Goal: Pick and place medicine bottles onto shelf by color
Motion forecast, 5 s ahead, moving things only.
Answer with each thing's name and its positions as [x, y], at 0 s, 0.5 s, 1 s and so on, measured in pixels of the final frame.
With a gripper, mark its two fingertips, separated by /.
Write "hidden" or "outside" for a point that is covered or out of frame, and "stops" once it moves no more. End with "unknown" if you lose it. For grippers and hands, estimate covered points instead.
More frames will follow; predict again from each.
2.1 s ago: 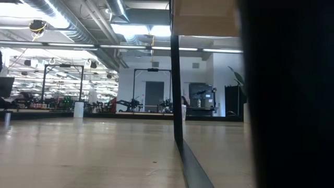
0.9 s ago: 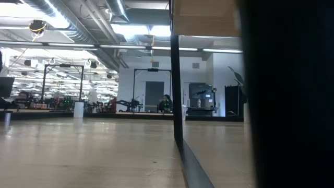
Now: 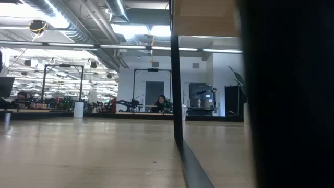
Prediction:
robot's left gripper: outside outside outside outside outside outside [80, 2]/outside [77, 19]/[90, 13] [87, 42]/[101, 42] [83, 63]/[94, 65] [78, 78]/[87, 80]
robot's right gripper: outside outside outside outside outside outside outside outside outside outside outside/[204, 3]

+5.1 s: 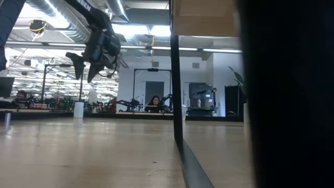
robot's left gripper: [78, 79]/[88, 82] [78, 92]/[88, 94] [81, 93]/[90, 95] [78, 97]/[87, 100] [78, 97]/[87, 101] [77, 102]/[86, 105] [78, 102]/[87, 105] [79, 102]/[87, 105] [80, 102]/[85, 104] [78, 102]/[82, 104] [82, 102]/[85, 104]
robot's right gripper: [203, 1]/[204, 6] [195, 13]/[197, 17] stops

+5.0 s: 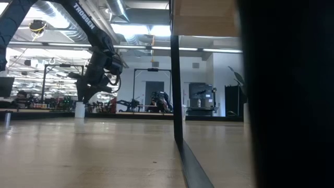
robot's left gripper: [82, 102]/[85, 104] [84, 93]/[87, 95] [82, 88]/[86, 89] [85, 89]/[90, 89] [88, 88]/[92, 88] [90, 88]/[98, 89] [79, 91]/[94, 94] [76, 99]/[91, 101] [78, 101]/[93, 104] stops

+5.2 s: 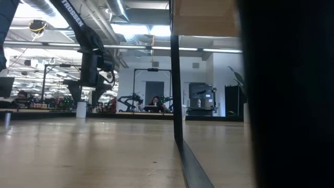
white medicine bottle: [81, 110] [83, 110] [83, 110] [87, 104] [91, 98] [94, 92] [103, 80] [125, 84] [146, 88] [150, 103] [149, 106]
robot's left gripper: [79, 105]/[94, 107] [81, 107]/[95, 109] [81, 106]/[89, 109] [83, 107]/[88, 108] [85, 107]/[91, 108] [94, 89]/[99, 90] [103, 79]/[105, 78] [128, 70]/[129, 68] [146, 86]/[146, 84] [150, 102]/[150, 101] [149, 103]/[149, 102]
robot's right gripper: [195, 13]/[196, 17] [195, 13]/[196, 17] [195, 13]/[196, 17] [195, 13]/[196, 17] [195, 13]/[196, 17] [195, 13]/[196, 17] [195, 13]/[196, 17] [195, 2]/[193, 9] outside outside outside

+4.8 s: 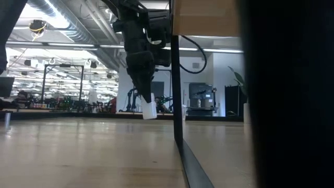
white medicine bottle: [149, 106] [149, 106] [146, 111] stops
robot's left gripper: [149, 103]/[149, 102] [149, 103]/[148, 102] [147, 108]/[146, 108] [146, 109]/[145, 107] [148, 93]/[148, 91] [146, 55]/[146, 50] [129, 28]/[130, 17] [120, 12]/[123, 0] [115, 15]/[120, 4] stops
robot's right gripper: outside outside outside outside outside outside outside outside outside [182, 1]/[180, 10] [177, 3]/[174, 14]

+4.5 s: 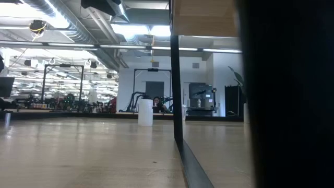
white medicine bottle: [146, 112] [146, 112] [146, 112] [146, 112] [146, 112] [146, 112] [146, 112] [144, 112] [144, 110] [160, 80] [181, 42]
robot's right gripper: [182, 1]/[180, 10] [177, 3]/[174, 14] [154, 49]/[152, 55] [143, 81]/[143, 81] [144, 97]/[144, 96] [146, 104]/[146, 103] [146, 111]/[145, 109] [145, 112]/[144, 111] [142, 111]/[144, 111] [150, 79]/[153, 82] [187, 25]/[189, 32]

